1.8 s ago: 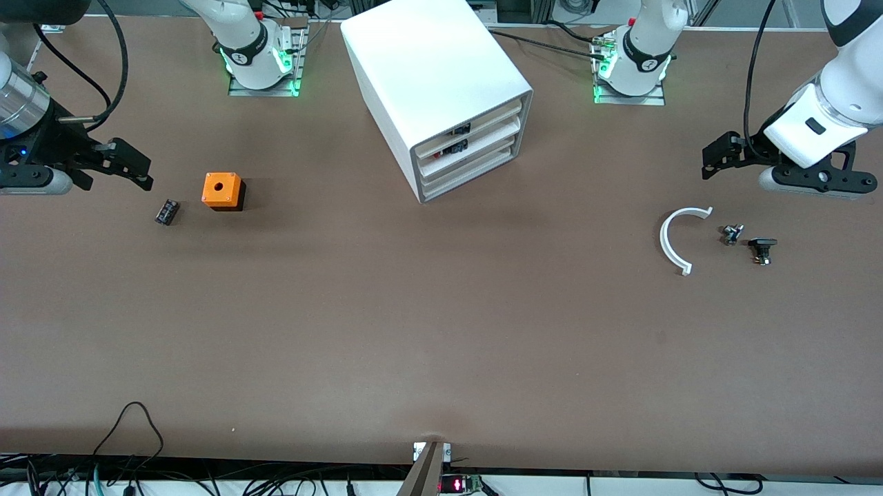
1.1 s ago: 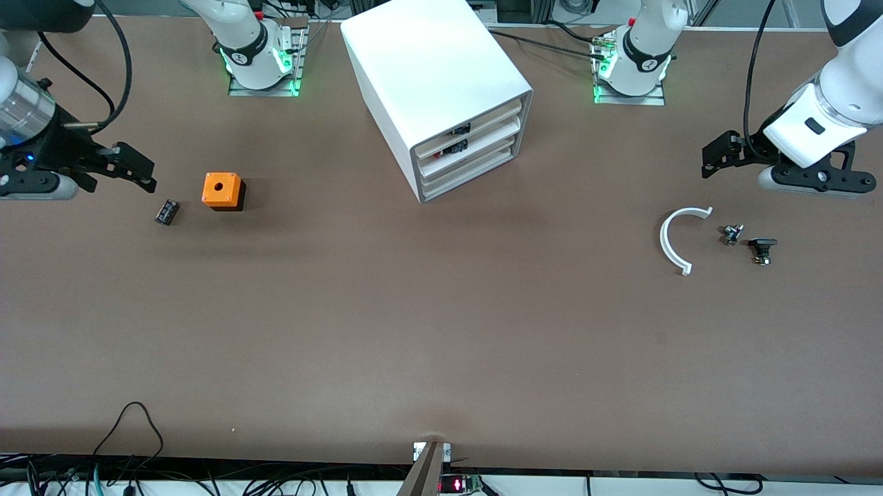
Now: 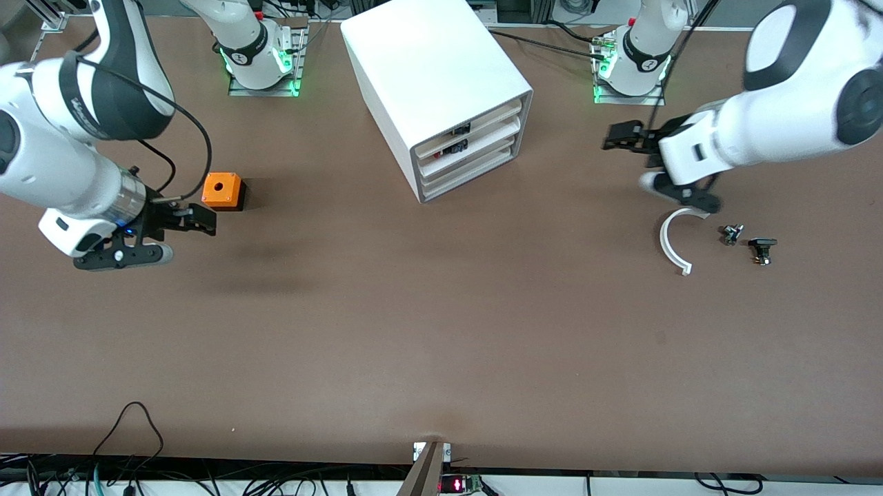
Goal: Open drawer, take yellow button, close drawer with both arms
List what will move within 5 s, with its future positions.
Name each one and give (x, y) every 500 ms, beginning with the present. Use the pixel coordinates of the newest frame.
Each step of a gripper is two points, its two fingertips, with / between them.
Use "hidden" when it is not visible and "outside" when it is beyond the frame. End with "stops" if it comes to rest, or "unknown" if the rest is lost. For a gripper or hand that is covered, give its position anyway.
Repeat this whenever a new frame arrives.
white top drawer: (453, 99) (453, 99) (453, 99) (453, 99) (453, 99) (453, 99) (457, 106) (483, 148) (487, 156) stops
yellow push button with dark body: (457, 131) (457, 131) (457, 131) (457, 131) (457, 131) (457, 131) (461, 134) (486, 172) (488, 178) stops
robot's left gripper: (606, 145)/(646, 162) (545, 141)/(574, 166) (525, 154)/(541, 180) (502, 135)/(512, 160) (489, 118)/(495, 140) (483, 114)/(487, 127) (489, 123)/(490, 127) (521, 168)/(521, 172) (525, 175)/(528, 186) (549, 175)/(559, 203) (583, 182)/(604, 206)
robot's right gripper: (163, 236)/(210, 231) (180, 253)/(225, 253) (223, 257)/(266, 264) (246, 252)/(287, 266) (261, 251)/(300, 271) (268, 248)/(306, 272) (285, 250)/(320, 278) (312, 246)/(344, 278) (374, 230)/(403, 263) (417, 214)/(442, 250) (467, 175)/(490, 211)

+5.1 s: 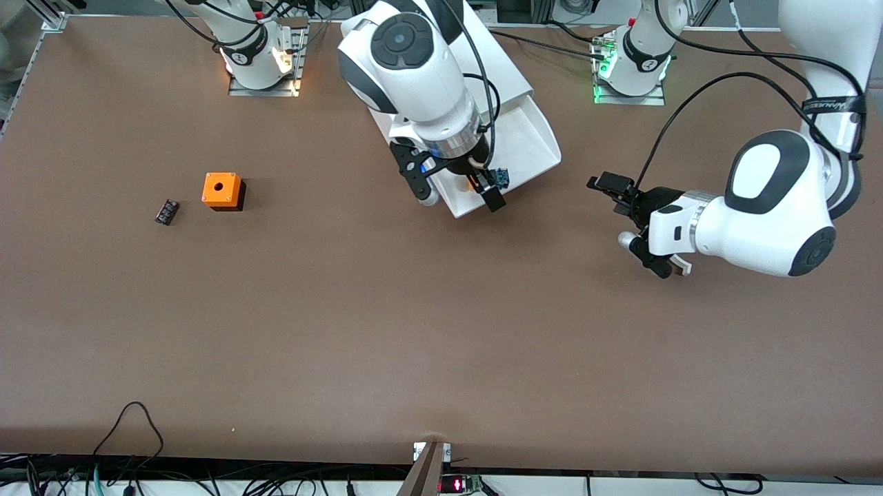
white top drawer: (487, 157) (487, 157) (487, 157) (487, 157) (487, 157) (487, 157) (487, 157) (486, 156) (480, 145) (472, 131) (464, 118)
yellow push button with dark body: (488, 179) (488, 179) (488, 179) (488, 178) (487, 170) (457, 183) (379, 222) (284, 263) (229, 290) (216, 304) (217, 310)
robot's left gripper: (590, 182)/(615, 206) (621, 199)/(659, 222) (633, 214)/(676, 238) (632, 217)/(676, 241) (629, 220)/(675, 238) (597, 224)/(645, 219) (546, 235)/(587, 222) (518, 217)/(556, 201) (496, 185)/(533, 170) (491, 166)/(529, 153) (483, 156)/(521, 143)
robot's right gripper: (474, 171)/(496, 207) (484, 169)/(506, 202) (482, 165)/(504, 197) (485, 171)/(497, 188) (486, 165)/(497, 179) (467, 170)/(481, 183) (378, 216)/(396, 227) (277, 255)/(296, 261) (217, 284)/(236, 286) (216, 297)/(234, 295) (205, 306)/(223, 303)

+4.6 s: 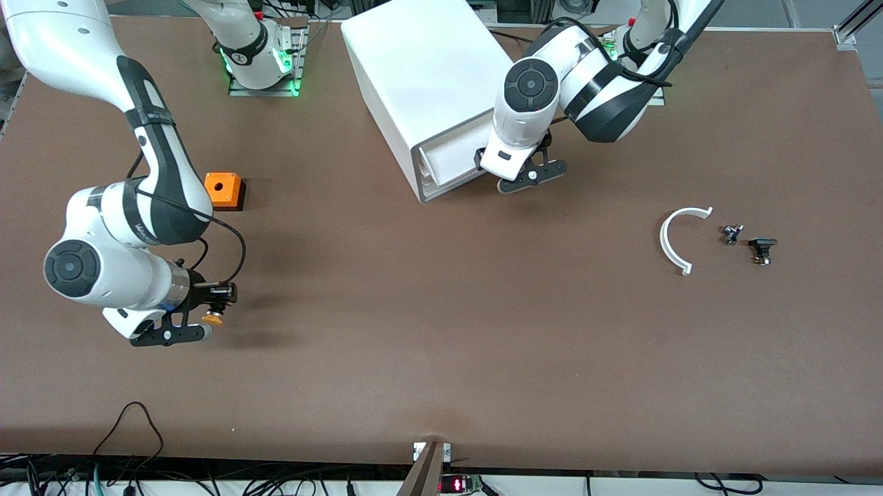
white top drawer: (469, 127) (462, 114) (456, 104) stops
robot's left gripper: (491, 165)/(529, 152) (479, 151)/(517, 138) (473, 140)/(510, 128) (471, 138)/(509, 126) (492, 153)/(532, 141) (552, 196)/(599, 190) (621, 217)/(671, 222) (692, 204)/(743, 213) (710, 174)/(764, 185) (719, 176)/(775, 187) (720, 177)/(775, 187)
robot's right gripper: (213, 299)/(232, 298) (203, 306)/(220, 304) (217, 311)/(233, 308) (213, 314)/(238, 310) (176, 322)/(217, 316) (130, 300)/(179, 296) (105, 260)/(158, 258) (97, 226)/(153, 225) (93, 205)/(151, 206) (84, 180)/(144, 182) (71, 168)/(132, 171)

